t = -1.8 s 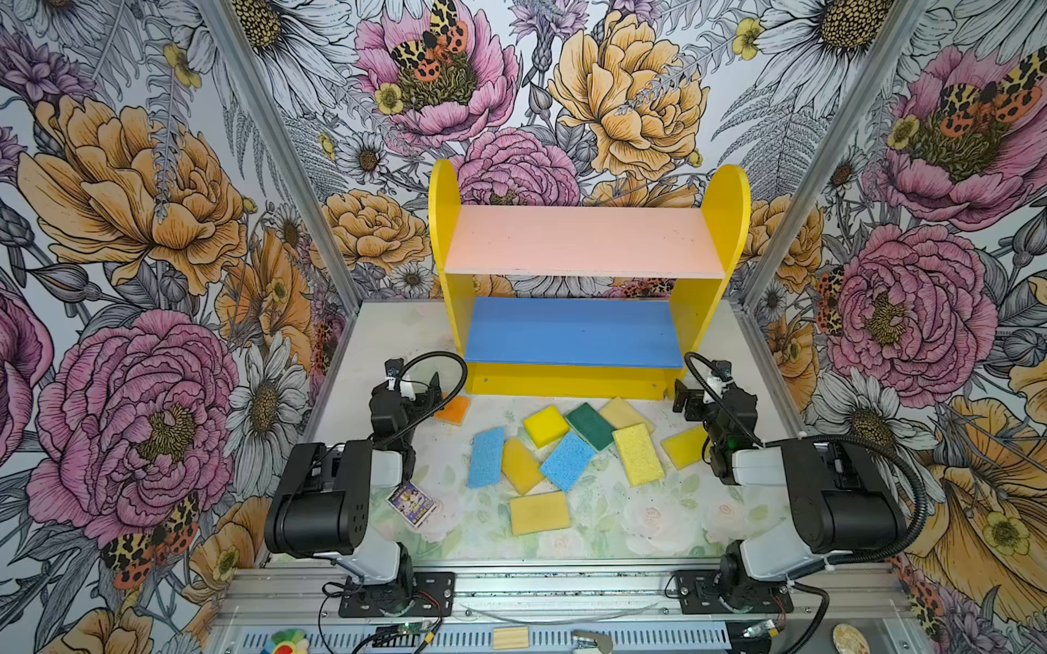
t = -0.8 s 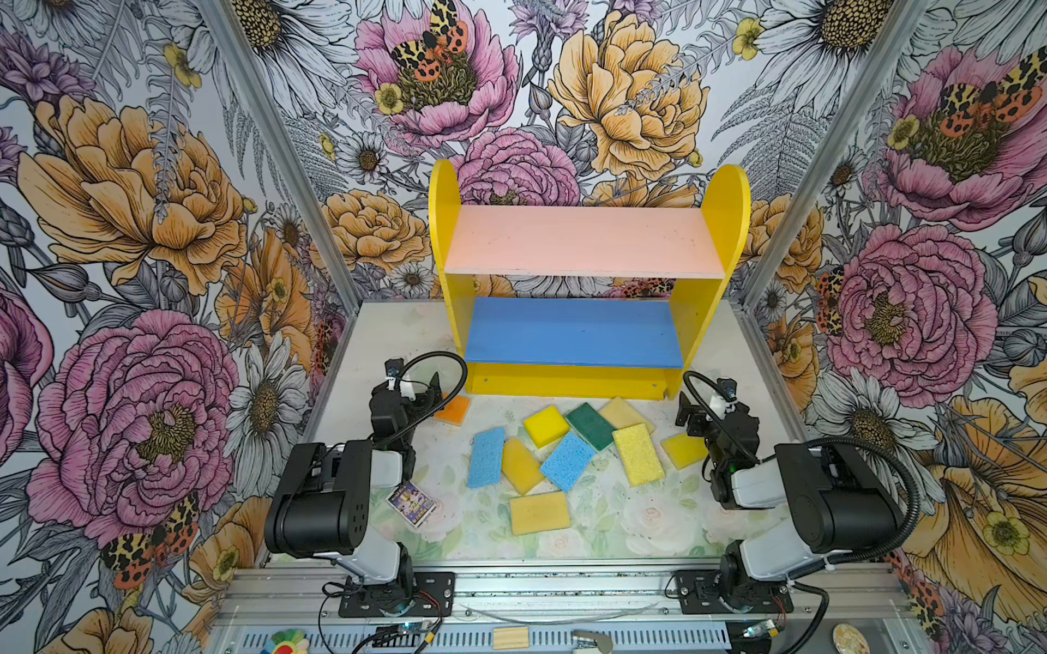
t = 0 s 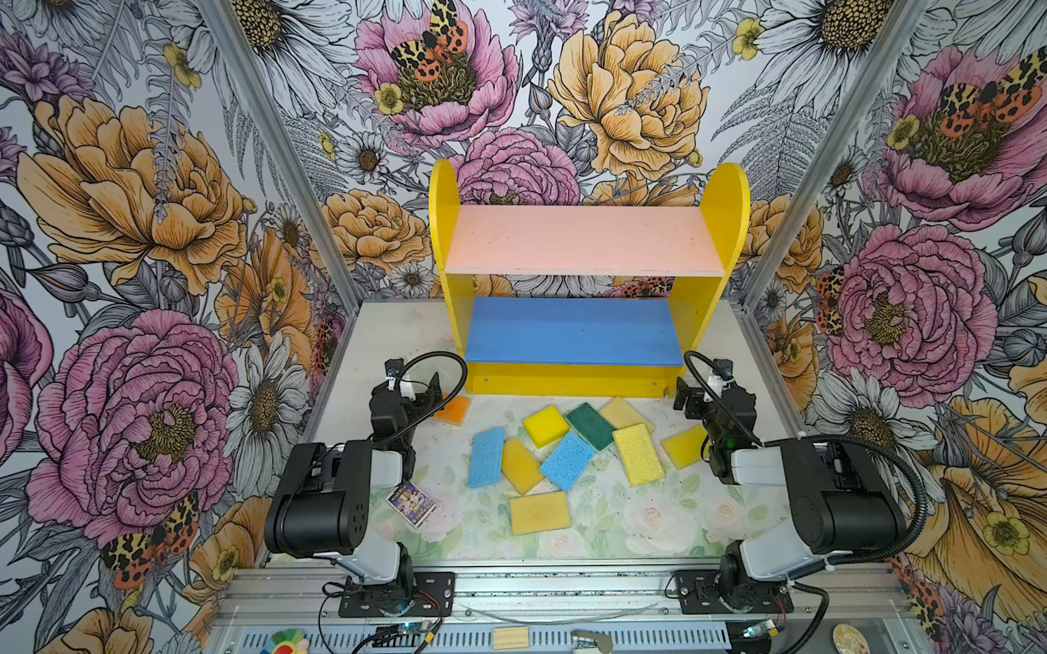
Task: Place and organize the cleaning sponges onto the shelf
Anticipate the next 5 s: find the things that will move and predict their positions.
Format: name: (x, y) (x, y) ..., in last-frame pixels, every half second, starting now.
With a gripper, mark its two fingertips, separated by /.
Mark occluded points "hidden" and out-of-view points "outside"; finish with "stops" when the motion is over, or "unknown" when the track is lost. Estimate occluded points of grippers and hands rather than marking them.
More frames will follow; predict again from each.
blue sponge: (486, 458) (486, 458) (486, 458) (486, 458) (486, 458) (486, 458) (484, 458) (494, 444) (513, 421) (515, 422) (503, 412)
robot's left gripper: (397, 377)/(437, 374) (366, 353)/(410, 339) (401, 384)/(438, 365) (461, 433)/(496, 418) (431, 449)/(455, 423) (433, 453)/(455, 426) (435, 452)/(456, 425) (436, 452)/(457, 425) (470, 428)/(485, 407) (512, 412)/(518, 404) (502, 393)/(503, 391)
robot's right gripper: (681, 379)/(721, 382) (726, 339)/(770, 356) (702, 362)/(738, 379) (615, 437)/(644, 442) (521, 440)/(543, 439) (494, 450)/(513, 451) (486, 452)/(501, 454) (487, 451)/(490, 452) (527, 403)/(529, 404) (521, 420)/(522, 420) (528, 409)/(537, 412)

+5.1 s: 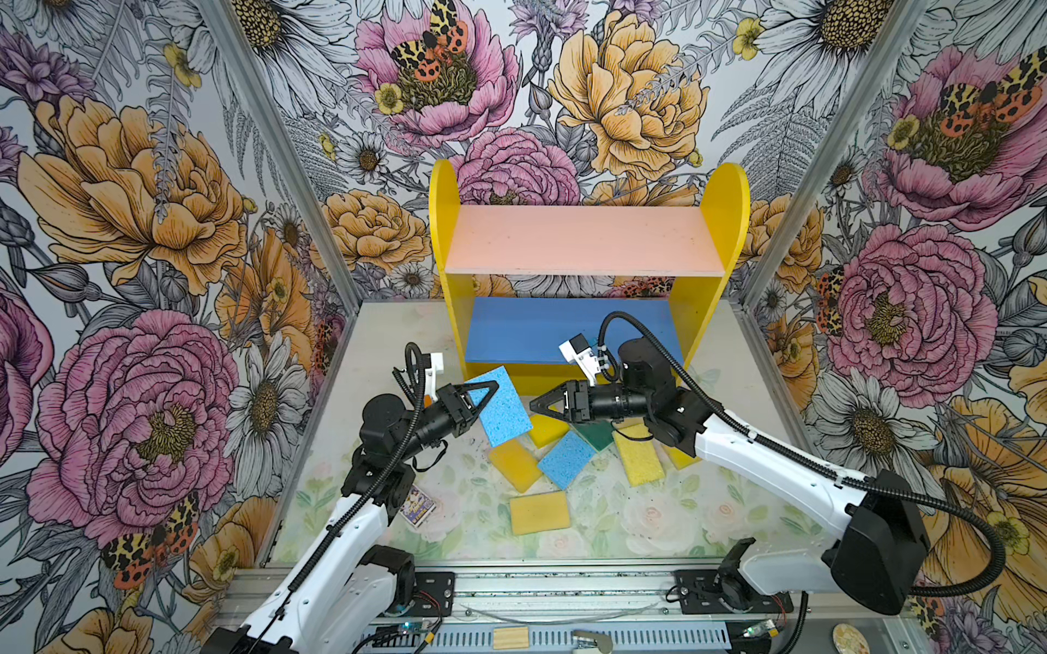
blue sponge: (499, 407) (497, 404) (497, 404) (492, 405) (491, 368) (494, 273) (488, 228) (484, 231) (480, 233) stops
robot's left gripper: (497, 387)/(498, 385) (495, 384)/(495, 382) (494, 383)/(494, 381) (487, 386)/(489, 376) (458, 380)/(464, 364) (438, 386)/(456, 371) (436, 407)/(460, 391) (436, 417)/(463, 402) stops
robot's right gripper: (530, 407)/(539, 409) (523, 418)/(531, 419) (519, 416)/(524, 417) (514, 421)/(515, 421) (512, 399)/(513, 399) (526, 298)/(526, 298) (499, 246)/(500, 246) (493, 247)/(493, 248) (489, 243)/(492, 245) (485, 236)/(496, 247) (481, 233)/(498, 246)

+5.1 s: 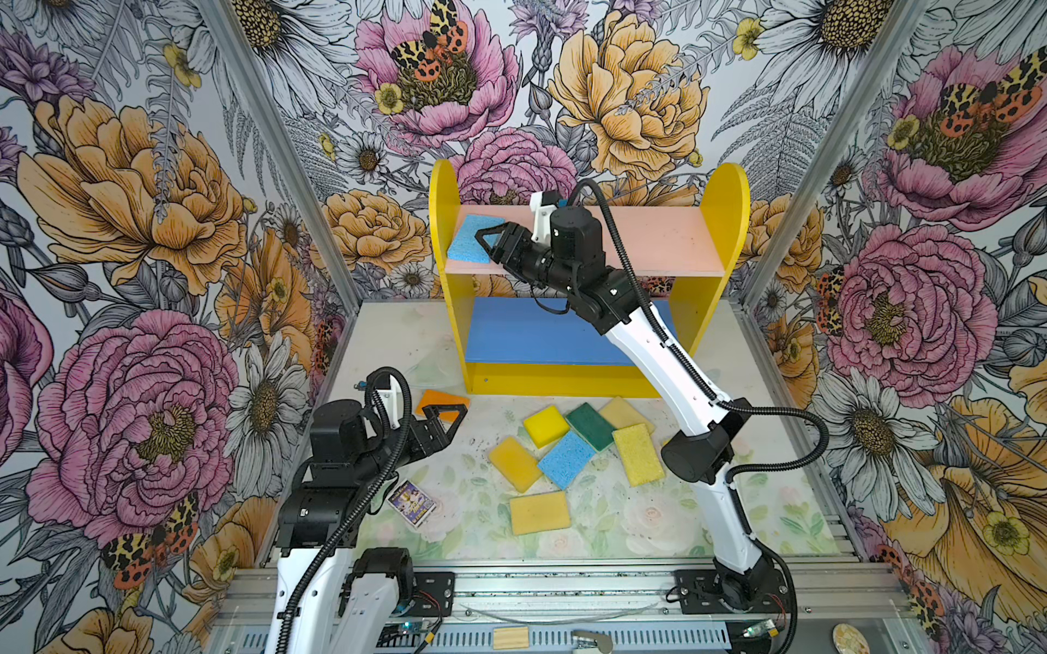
blue sponge: (568, 459) (568, 459) (568, 459) (567, 459) (566, 459) (564, 458) (561, 449) (555, 438) (517, 421) (495, 419) (492, 411)
robot's left gripper: (436, 422)/(465, 409) (436, 422)/(465, 409) (453, 436)/(482, 424) (490, 464)/(516, 449) (488, 457)/(513, 440) (485, 453)/(509, 436) (485, 454)/(509, 436) (482, 449)/(506, 432) (475, 431)/(490, 413) (489, 413)/(491, 409) (481, 396)/(482, 395)
robot's right gripper: (481, 233)/(498, 246) (472, 248)/(496, 255) (545, 336)/(574, 335) (584, 434)/(609, 443) (564, 458)/(585, 471) (558, 470)/(575, 482) (566, 475)/(569, 477) (564, 455)/(564, 455) (525, 428)/(525, 428) (512, 436)/(512, 436) (509, 421)/(523, 421)

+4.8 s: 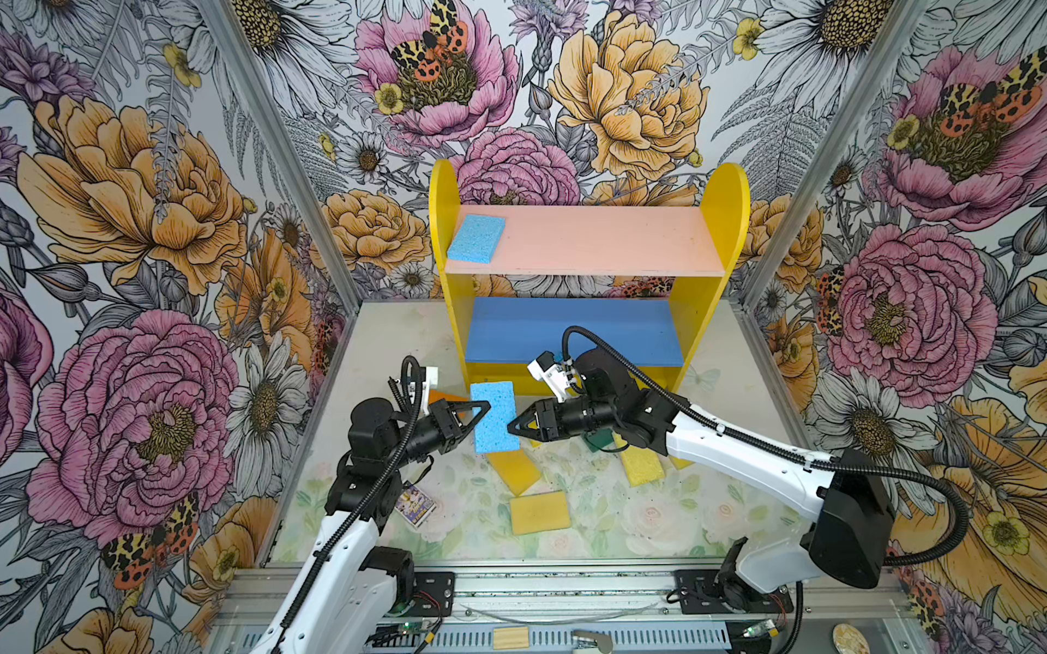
blue sponge: (494, 417) (489, 402) (487, 399) (489, 395) (494, 371) (528, 249) (537, 214) (532, 220) (529, 231) stops
robot's left gripper: (488, 406)/(489, 405) (479, 389)/(479, 388) (479, 389)/(479, 387) (473, 390)/(475, 383) (458, 391)/(467, 376) (449, 412)/(469, 400) (449, 424)/(472, 412) (449, 430)/(472, 417) stops
robot's right gripper: (508, 429)/(519, 428) (505, 418)/(519, 418) (504, 419)/(512, 419) (508, 417)/(508, 417) (515, 394)/(516, 394) (544, 281)/(544, 281) (546, 244)/(547, 244) (535, 254)/(535, 254) (537, 246)/(544, 250) (540, 240)/(557, 248) (538, 222)/(556, 232)

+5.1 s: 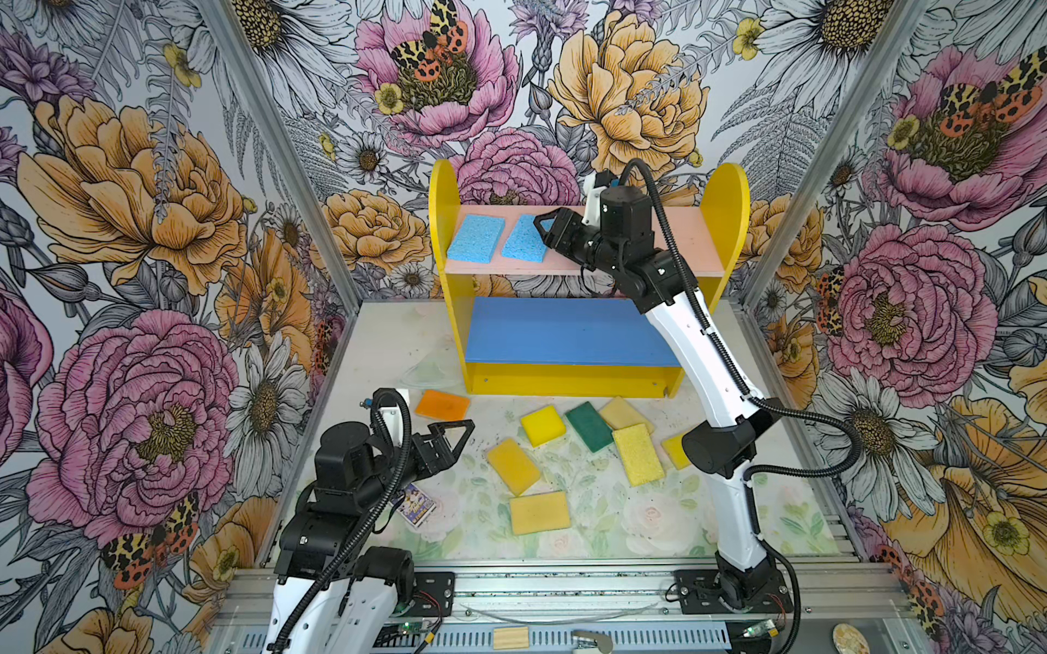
robot's left gripper: (444, 436)/(472, 424) (441, 442)/(471, 432) (439, 434)/(470, 424) (469, 349)/(500, 349) (539, 201)/(577, 195) (558, 190)/(592, 189) (549, 189)/(579, 184) (537, 197)/(573, 190) (527, 196)/(565, 188) (519, 190)/(557, 181) (529, 189)/(564, 180)
robot's right gripper: (536, 220)/(553, 231) (515, 222)/(532, 234) (508, 224)/(525, 237) (555, 240)/(574, 248) (602, 319)/(623, 323) (595, 356)/(617, 359) (599, 362)/(620, 365) stops

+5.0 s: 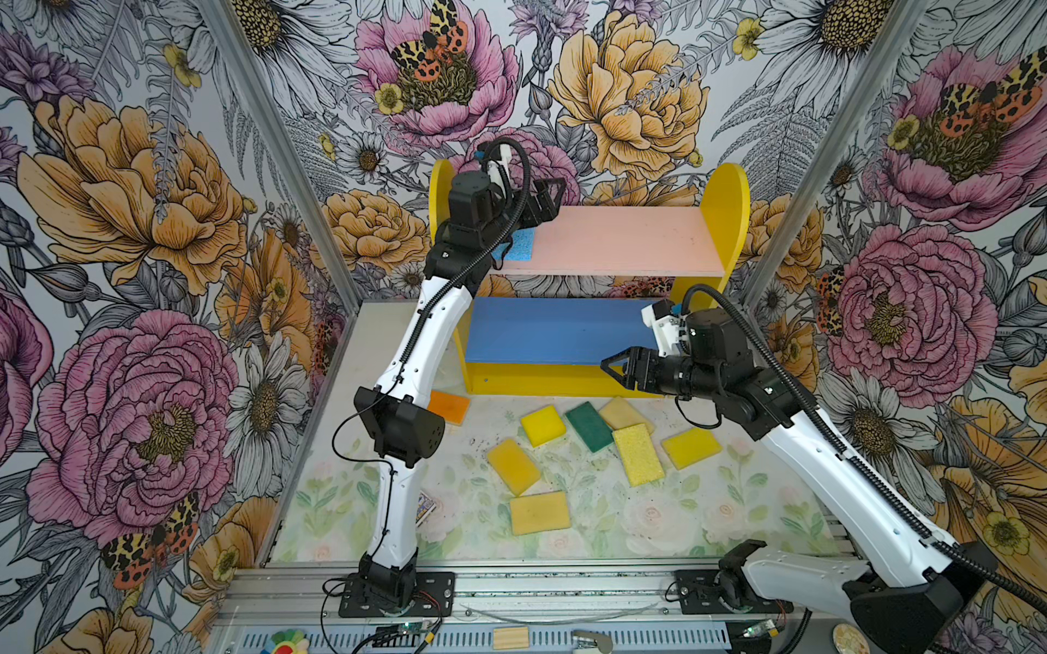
robot's left gripper: (529, 189)/(564, 180) (528, 198)/(560, 187) (514, 210)/(541, 196) (439, 292)/(459, 292) (450, 307)/(453, 305) (455, 294)/(459, 291) (465, 279)/(469, 276) (469, 278)/(472, 276) (471, 270)/(475, 267) (468, 271)/(471, 268) (462, 282)/(465, 280)
robot's right gripper: (603, 364)/(623, 367) (611, 374)/(630, 378) (593, 374)/(612, 376) (539, 318)/(542, 318) (513, 292)/(513, 292) (517, 273)/(517, 273) (517, 269)/(517, 269) (511, 277)/(512, 277) (512, 279)/(512, 279) (525, 264)/(525, 264) (538, 255)/(538, 255)

